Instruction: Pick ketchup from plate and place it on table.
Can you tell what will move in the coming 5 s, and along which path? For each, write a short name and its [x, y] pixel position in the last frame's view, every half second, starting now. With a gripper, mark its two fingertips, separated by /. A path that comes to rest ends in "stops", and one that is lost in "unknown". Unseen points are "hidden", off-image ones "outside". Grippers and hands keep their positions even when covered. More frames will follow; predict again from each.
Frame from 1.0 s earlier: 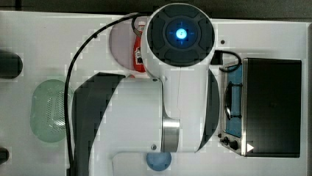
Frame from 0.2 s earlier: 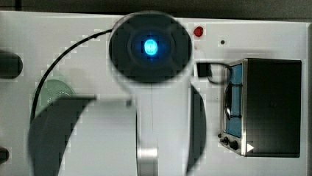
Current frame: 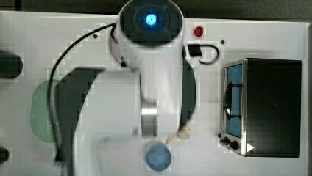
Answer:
red ketchup bottle: hidden hidden hidden hidden [139, 48] [139, 48] hidden [175, 56] [178, 81] [172, 92] [164, 98]
gripper: [164, 87]/[137, 69] [161, 81]/[139, 73] [161, 64]/[140, 60] [154, 54]/[134, 52] [148, 57]/[135, 56] [150, 56]/[136, 56] [159, 51]/[142, 49] [182, 71]/[161, 64] [188, 104]/[172, 96] [178, 105]/[164, 99] [177, 108]/[157, 101]

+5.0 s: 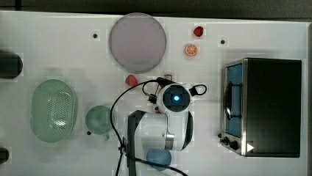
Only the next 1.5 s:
gripper: [176, 109]/[157, 101] [180, 103]/[159, 91] [180, 92]/[156, 73] [181, 99]/[154, 77]

